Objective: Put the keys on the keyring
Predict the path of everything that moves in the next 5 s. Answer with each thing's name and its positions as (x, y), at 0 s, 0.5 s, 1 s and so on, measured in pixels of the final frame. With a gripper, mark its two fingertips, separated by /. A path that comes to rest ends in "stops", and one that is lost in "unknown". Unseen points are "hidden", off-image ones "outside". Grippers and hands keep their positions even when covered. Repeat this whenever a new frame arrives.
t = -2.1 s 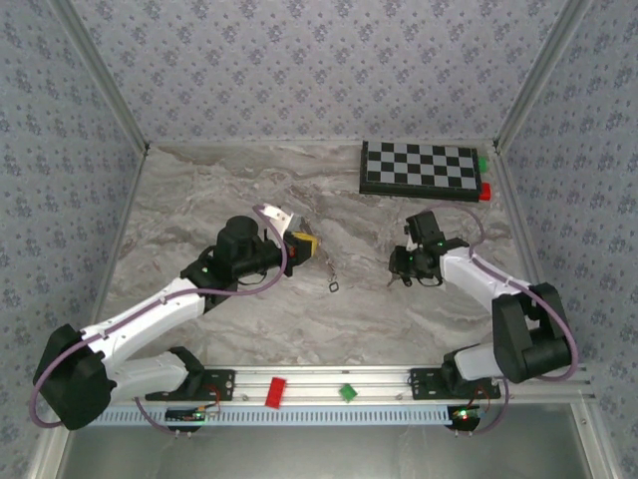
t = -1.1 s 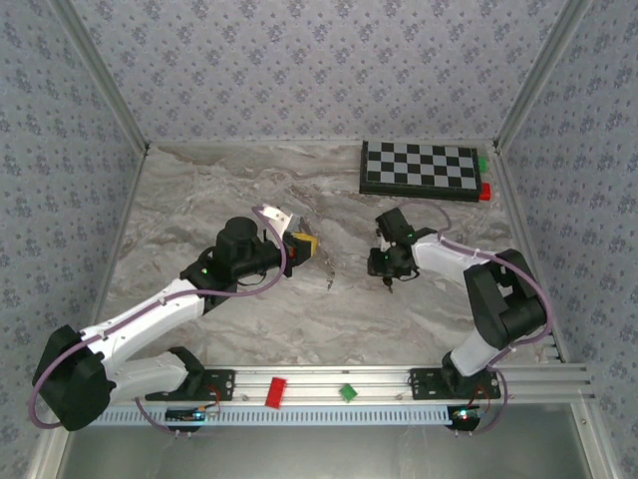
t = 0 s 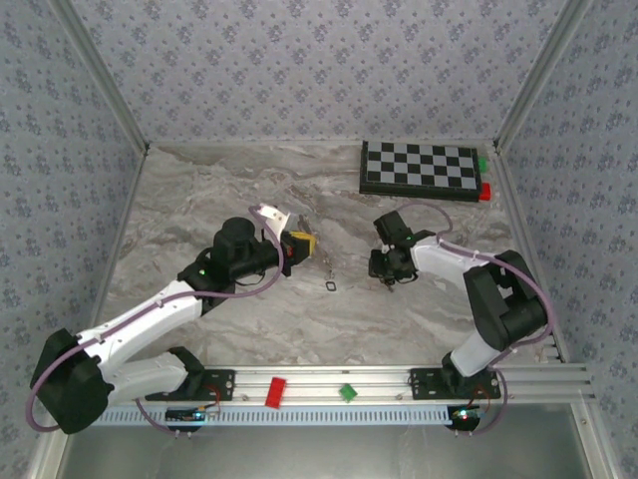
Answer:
black-headed key: (388, 283) (369, 284) (368, 286) (368, 286) (366, 286) (364, 286) (364, 286) (364, 286) (364, 286) (363, 285) (370, 270)
robot's right gripper: (375, 271)/(385, 272) (354, 277)/(364, 277) (357, 272)/(366, 271) (359, 277)/(368, 275) (357, 282)/(366, 280) (358, 281)/(365, 279) (359, 279)/(363, 278) (365, 280)/(365, 279) (365, 280)/(367, 279) (367, 277)/(367, 277) (371, 264)/(371, 264)

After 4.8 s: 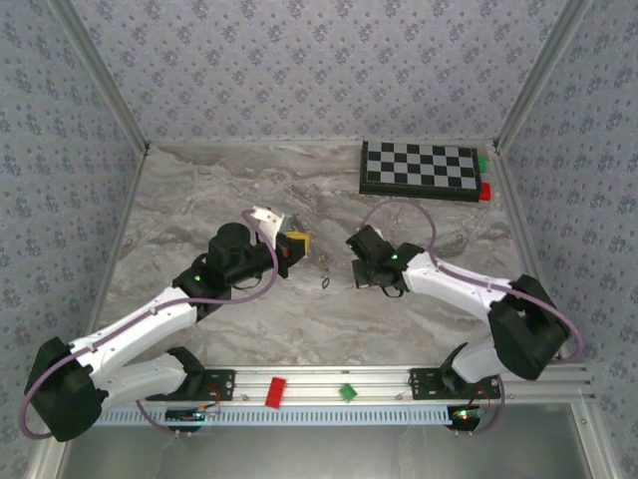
large metal keyring: (306, 238) (310, 242) (332, 239) (336, 241) (331, 240) (328, 239) (327, 239) (324, 238) stops
key with black-rimmed tag: (326, 279) (330, 283) (352, 282) (350, 283) (336, 285) (332, 287) (333, 289) (332, 287) stops
black-headed key: (363, 282) (380, 250) (382, 243) (375, 239) (383, 247) (384, 257) (381, 272) (379, 281) (377, 286) stops
robot's left gripper: (308, 237)/(308, 237) (311, 241)/(311, 241) (334, 240)/(334, 240) (338, 241)/(338, 241) (333, 239)/(333, 239) (330, 238)/(330, 238) (327, 238)/(327, 238) (324, 236)/(324, 237) stops
robot's right gripper: (369, 270)/(369, 270) (378, 256)/(378, 256) (382, 248)/(382, 248) (377, 243)/(377, 243) (373, 241)/(373, 241) (383, 266)/(383, 266) (382, 282)/(382, 282) (380, 281)/(380, 281) (373, 285)/(373, 285) stops

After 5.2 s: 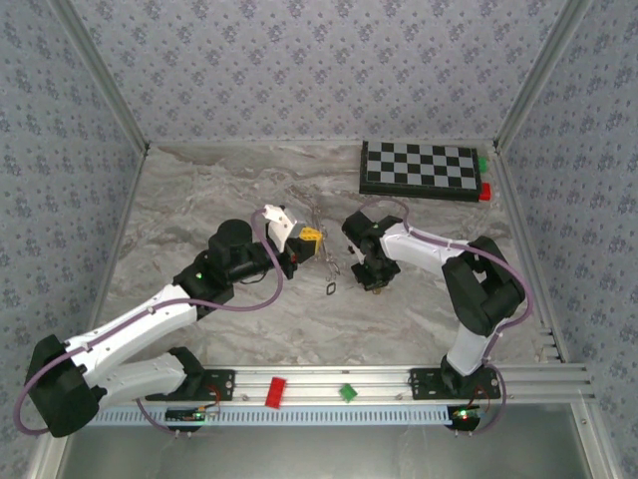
large metal keyring: (321, 236) (320, 236) (320, 236) (319, 236) (318, 236) (317, 236) (317, 236) (331, 241) (341, 249) (344, 254) (344, 254)
key with black-rimmed tag: (331, 284) (330, 281) (334, 282) (337, 284) (335, 283) (331, 278) (334, 278) (351, 285) (352, 286) (361, 294) (358, 297)
black-headed key: (376, 287) (376, 287) (376, 287) (376, 287) (375, 284) (374, 272) (375, 247) (362, 247) (358, 248) (359, 252) (358, 257)
robot's left gripper: (320, 235)/(320, 235) (320, 235)/(320, 235) (320, 235)/(320, 235) (320, 235)/(320, 235) (320, 235)/(320, 235) (320, 234)/(320, 234) (320, 234)/(320, 234) (330, 240)/(330, 240) (339, 244)/(339, 244) (345, 249)/(345, 249) (345, 248)/(345, 248)
robot's right gripper: (372, 285)/(375, 284) (371, 286)/(375, 284) (371, 286)/(375, 284) (372, 287)/(375, 286) (375, 283)/(375, 283) (380, 261)/(380, 261) (379, 245)/(379, 245) (366, 242)/(366, 242) (365, 242)/(365, 242) (363, 247)/(363, 247) (362, 252)/(362, 252)

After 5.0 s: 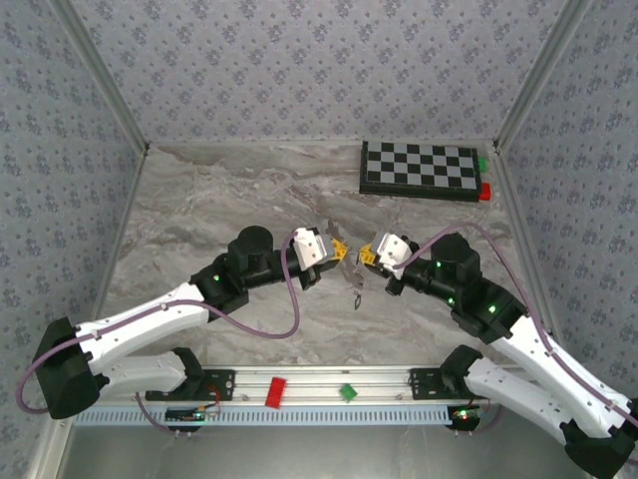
large metal keyring: (344, 254) (344, 254) (344, 254) (346, 254) (348, 254) (349, 253) (347, 252) (341, 241) (339, 237) (344, 249) (343, 255)
key with black-rimmed tag: (358, 297) (352, 301) (346, 305) (343, 305) (341, 300) (339, 300) (340, 297) (338, 288) (335, 290) (338, 296) (342, 304)
robot's left gripper: (345, 248)/(345, 248) (345, 250)/(345, 250) (345, 253)/(345, 253) (345, 253)/(345, 253) (345, 255)/(345, 255) (344, 253)/(344, 253) (344, 254)/(344, 254) (339, 242)/(339, 242) (339, 232)/(339, 232) (338, 248)/(338, 248) (339, 252)/(339, 252)

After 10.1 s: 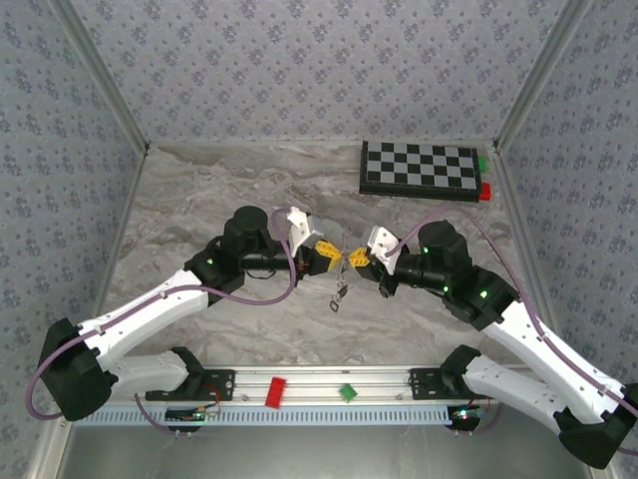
large metal keyring: (343, 256) (340, 250) (338, 242) stops
key with black-rimmed tag: (334, 302) (339, 296) (345, 289) (349, 287) (352, 287) (350, 288) (344, 290) (340, 287) (340, 288) (344, 288) (348, 286)
black-headed key: (345, 263) (346, 258) (348, 251) stops
robot's left gripper: (340, 255)/(340, 255) (337, 242)/(337, 242) stops
robot's right gripper: (351, 259)/(351, 259) (361, 252)/(361, 252) (353, 246)/(353, 246) (349, 242)/(349, 242) stops

